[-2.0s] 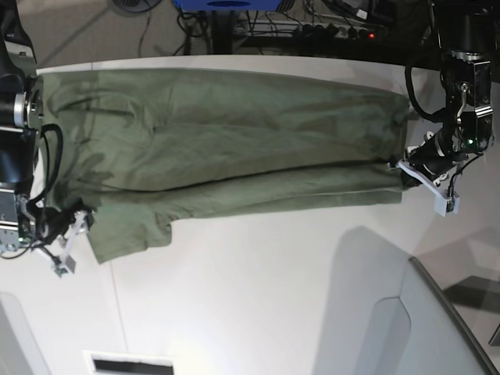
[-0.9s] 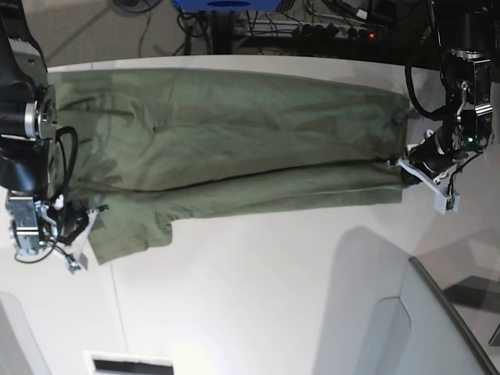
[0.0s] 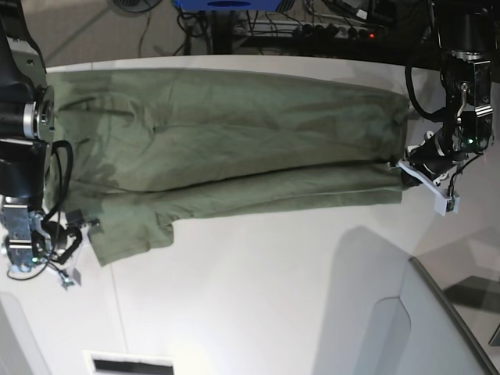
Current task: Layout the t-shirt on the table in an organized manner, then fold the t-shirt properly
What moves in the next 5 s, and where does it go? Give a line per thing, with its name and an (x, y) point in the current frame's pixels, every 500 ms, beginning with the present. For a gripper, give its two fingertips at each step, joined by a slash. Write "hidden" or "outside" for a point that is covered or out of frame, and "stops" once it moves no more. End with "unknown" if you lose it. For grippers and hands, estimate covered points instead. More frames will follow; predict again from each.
green t-shirt: (212, 148) (212, 148) (212, 148) (214, 149) (215, 150) (216, 151) (216, 151) (216, 153) (218, 165) (217, 169) (216, 163)
robot's left gripper: (407, 181)/(406, 181) (407, 181)/(407, 181) (407, 181)/(407, 181) (419, 224)/(418, 224) (414, 218)/(413, 218) (414, 218)/(413, 218) (409, 217)/(408, 217) (410, 219)/(409, 219) (416, 247)/(415, 247) (422, 245)/(421, 245) (418, 240)/(417, 240)
robot's right gripper: (87, 233)/(69, 239) (89, 219)/(69, 226) (79, 216)/(76, 217) (69, 247)/(66, 248) (82, 229)/(65, 233) (93, 213)/(74, 218) (84, 213)/(84, 213) (76, 231)/(75, 231) (80, 254)/(80, 255) (88, 278)/(87, 278) (90, 259)/(89, 259)

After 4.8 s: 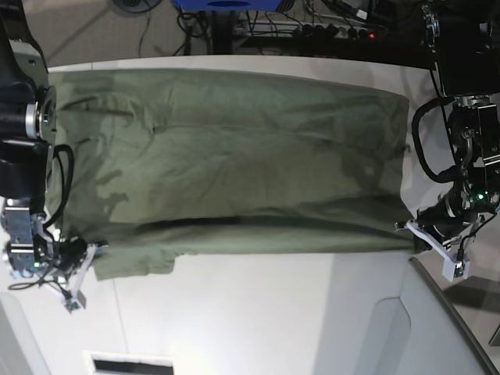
green t-shirt: (217, 167) (214, 158) (212, 151) (212, 149) (212, 148) (212, 147) (212, 145) (212, 145) (211, 148) (209, 157) (209, 168)
robot's left gripper: (421, 245)/(420, 245) (409, 219)/(408, 219) (405, 209)/(404, 209) (406, 204)/(405, 204) (404, 208)/(403, 208) (402, 199)/(401, 199) (403, 199)/(402, 199) (402, 196)/(401, 196) (402, 196)/(401, 196) (405, 214)/(404, 214) (410, 232)/(409, 232)
robot's right gripper: (89, 267)/(89, 267) (79, 243)/(79, 243) (73, 214)/(72, 215) (76, 223)/(75, 223) (70, 200)/(69, 200) (75, 203)/(56, 207) (93, 228)/(71, 229) (95, 224)/(74, 224) (84, 228)/(83, 228) (85, 276)/(84, 276) (100, 307)/(99, 307)

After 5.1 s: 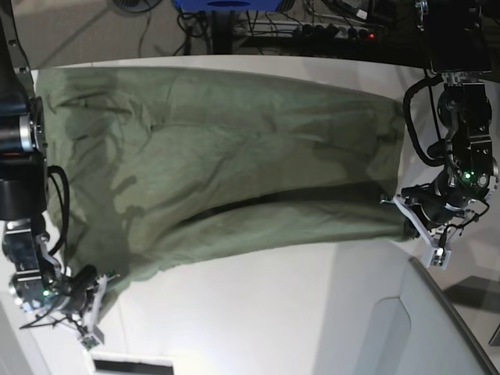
green t-shirt: (209, 169) (212, 165) (213, 160) (215, 155) (216, 148) (216, 143) stops
robot's left gripper: (410, 232)/(409, 232) (410, 227)/(409, 227) (408, 222)/(407, 222) (404, 215)/(403, 214) (404, 207)/(403, 207) (401, 196)/(400, 196) (404, 183)/(403, 182) stops
robot's right gripper: (105, 307)/(104, 308) (118, 275)/(117, 275) (96, 253)/(96, 254) (91, 231)/(90, 232) (85, 208)/(84, 208) (89, 183)/(88, 183) (93, 167)/(92, 167) (88, 158)/(87, 159) (99, 146)/(98, 146) (102, 129)/(101, 130) (104, 126)/(103, 127)

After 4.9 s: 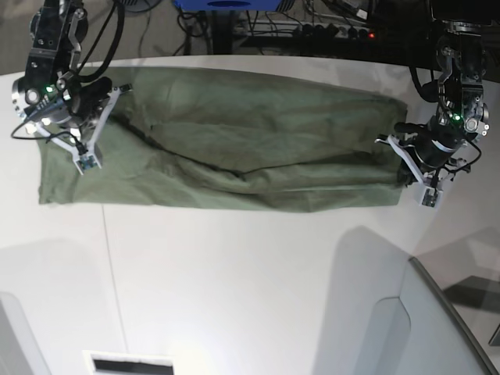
green t-shirt: (216, 140) (215, 139) (214, 139) (214, 139) (214, 139) (214, 139) (214, 139) (214, 139) (239, 140) (232, 141) (213, 140)
robot's left gripper: (403, 180)/(402, 180) (399, 166)/(398, 166) (393, 160)/(392, 160) (404, 171)/(386, 162) (453, 190)/(409, 186) (429, 150)/(397, 150) (399, 154)/(369, 155) (378, 159)/(364, 160) (403, 163)/(401, 163) (365, 170)/(362, 169) (288, 175)/(285, 174)
robot's right gripper: (104, 126)/(103, 127) (104, 126)/(103, 127) (105, 126)/(103, 127) (98, 115)/(81, 118) (99, 125)/(82, 129) (100, 122)/(84, 126) (98, 122)/(81, 127) (97, 123)/(80, 127) (97, 122)/(81, 127) (94, 127)/(77, 132) (88, 129)/(71, 134)

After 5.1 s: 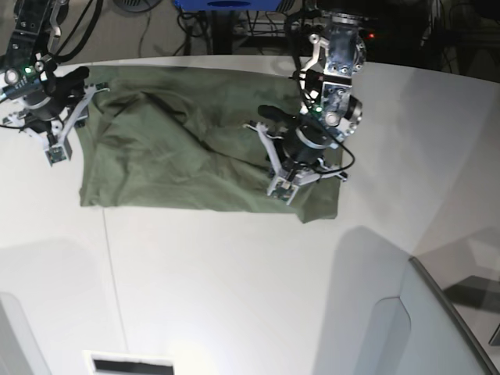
robot's left gripper: (277, 178)/(274, 176) (260, 165)/(257, 163) (253, 160)/(251, 159) (261, 160)/(242, 148) (214, 158)/(189, 130) (227, 178)/(217, 168) (282, 154)/(282, 154) (258, 178)/(258, 178) (237, 218)/(237, 218) (303, 195)/(303, 195) (367, 218)/(367, 218)
robot's right gripper: (88, 129)/(71, 134) (87, 129)/(71, 134) (87, 130)/(71, 134) (87, 134)/(70, 138) (86, 139)/(69, 144) (86, 143)/(69, 148) (87, 148)/(70, 153) (86, 147)/(70, 152) (86, 147)/(70, 152) (87, 153)/(70, 157) (92, 165)/(58, 170)

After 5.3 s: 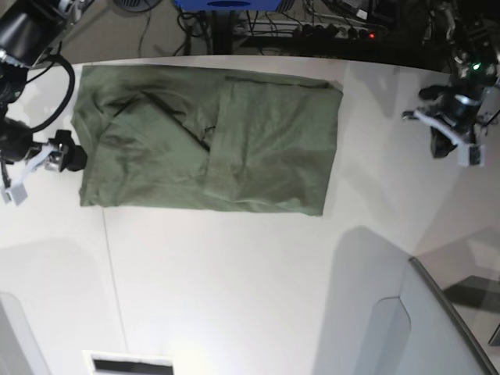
green t-shirt: (206, 139) (206, 139) (206, 139) (206, 139) (206, 139) (206, 139) (195, 141) (181, 143) (196, 144) (216, 144) (226, 143)
robot's left gripper: (434, 157)/(434, 157) (456, 137)/(456, 137) (440, 140)/(440, 140) (407, 138)/(407, 138) (347, 156)/(347, 156) (341, 156)/(341, 156) (328, 154)/(328, 154) (293, 155)/(292, 155) (261, 154)/(260, 154) (267, 154)/(267, 154) (273, 155)/(272, 155)
robot's right gripper: (85, 171)/(54, 166) (82, 154)/(60, 141) (119, 149)/(96, 141) (134, 149)/(111, 141) (133, 147)/(113, 140) (133, 147)/(113, 141) (123, 138)/(121, 137) (96, 152)/(94, 152) (134, 164)/(132, 164) (197, 161)/(194, 161) (232, 163)/(229, 163)

